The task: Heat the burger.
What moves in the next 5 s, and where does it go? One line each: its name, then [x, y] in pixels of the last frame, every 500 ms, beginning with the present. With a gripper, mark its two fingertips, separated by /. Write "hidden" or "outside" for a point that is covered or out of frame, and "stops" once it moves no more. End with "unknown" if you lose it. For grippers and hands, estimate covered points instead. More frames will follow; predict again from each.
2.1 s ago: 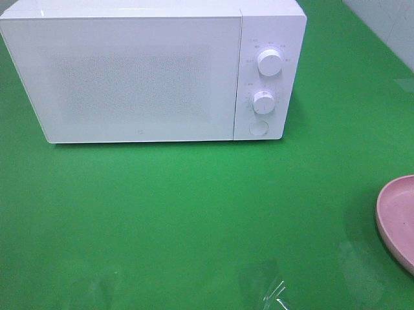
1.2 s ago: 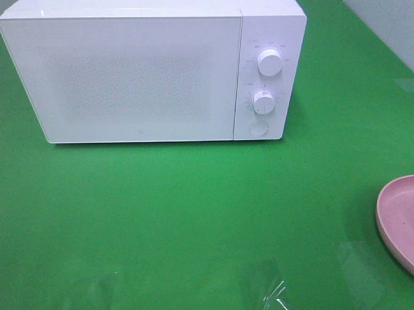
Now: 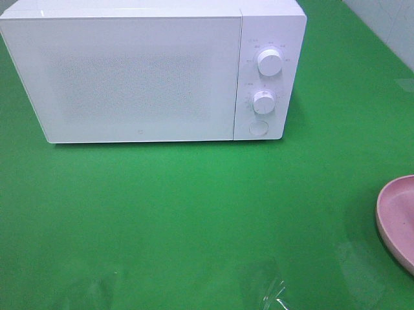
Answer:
black robot gripper: outside outside outside [353, 93]/[356, 90] [314, 113]/[318, 111] [301, 125]/[305, 122] [311, 120]/[314, 117] [309, 137]/[309, 132] [298, 154]/[298, 149] [278, 164]/[278, 160] [273, 158]/[273, 154]

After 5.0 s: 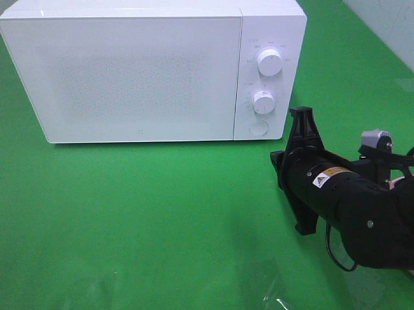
white microwave door: [131, 80] [131, 80] [131, 80] [131, 80] [131, 80] [131, 80] [131, 80] [115, 108] [83, 134] [63, 147] [52, 155]
black robot gripper: [273, 158]/[273, 154] [268, 146]/[268, 142] [264, 137]/[264, 133] [260, 131]/[260, 128] [256, 130]/[256, 127] [257, 129]/[257, 125] [256, 129]/[256, 125] [255, 129]/[255, 125] [256, 129]/[256, 125] [257, 129]/[257, 125] [257, 132]/[258, 129]

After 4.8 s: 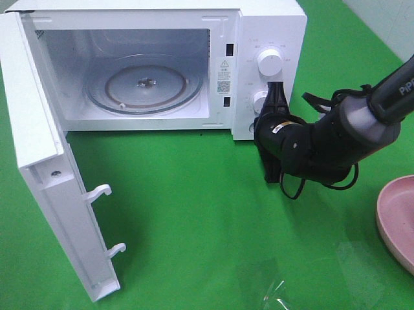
black robot gripper: [258, 129]/[258, 125] [256, 137]/[257, 134] [258, 145]/[260, 142] [285, 157]/[289, 156] [335, 187]/[344, 184] [383, 197]/[396, 193] [401, 193]/[413, 188] [398, 208]/[413, 202] [386, 230]/[413, 220] [371, 245]/[409, 229] [363, 251]/[403, 233]

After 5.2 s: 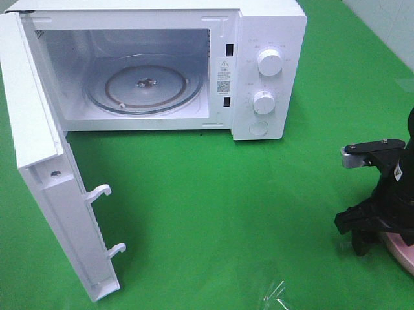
pink plate: [413, 227] [413, 227] [413, 228] [413, 228] [413, 227] hidden hidden hidden [411, 199] [411, 200] [407, 203]
black robot gripper: [361, 253]/[402, 234] [374, 249]/[392, 238] [379, 246]/[389, 238] [383, 249]/[393, 240] [392, 254]/[402, 245] [408, 242]/[410, 234] [413, 235]/[413, 226] [410, 234]/[413, 226] [401, 240]/[407, 231] [403, 248]/[406, 237] [413, 254]/[413, 243]

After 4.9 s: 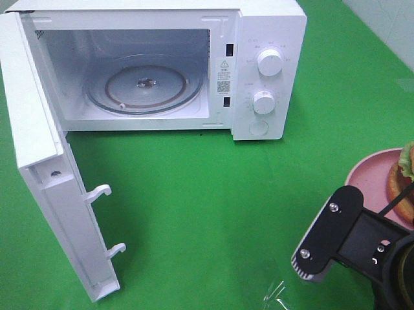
pink plate: [412, 201] [388, 203] [371, 189] [344, 183] [301, 178] [256, 187] [244, 190] [239, 190] [233, 192] [221, 186] [206, 168]
burger: [413, 182] [402, 177] [378, 156] [347, 145] [294, 135] [241, 144] [224, 152] [216, 157] [207, 163] [196, 158] [186, 139]
black robot gripper: [413, 253]/[413, 242] [412, 254]/[413, 242] [401, 239]/[403, 227] [374, 233]/[375, 221] [336, 228]/[337, 217] [301, 234]/[302, 222] [293, 231]/[295, 220] [292, 227]/[293, 215] [290, 223]/[291, 212] [283, 213]/[283, 201] [267, 192]/[267, 180]

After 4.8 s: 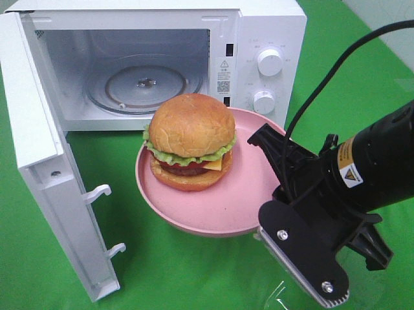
pink plate: [212, 171] [197, 163] [175, 149] [154, 135] [138, 120] [135, 103] [142, 87] [148, 78] [144, 83] [141, 87] [139, 88]
burger: [190, 142] [179, 136] [161, 122] [143, 108] [130, 93] [126, 75] [132, 61] [138, 54] [133, 58] [131, 61] [130, 63]
black robot gripper: [275, 197]/[275, 185] [255, 183]/[255, 172] [225, 168]/[225, 158] [195, 152]/[195, 143] [173, 137]/[173, 127] [160, 121]/[160, 112] [159, 105]/[159, 97] [161, 95]/[161, 88] [157, 100]/[157, 92] [153, 105]/[153, 96] [150, 109]/[149, 93]

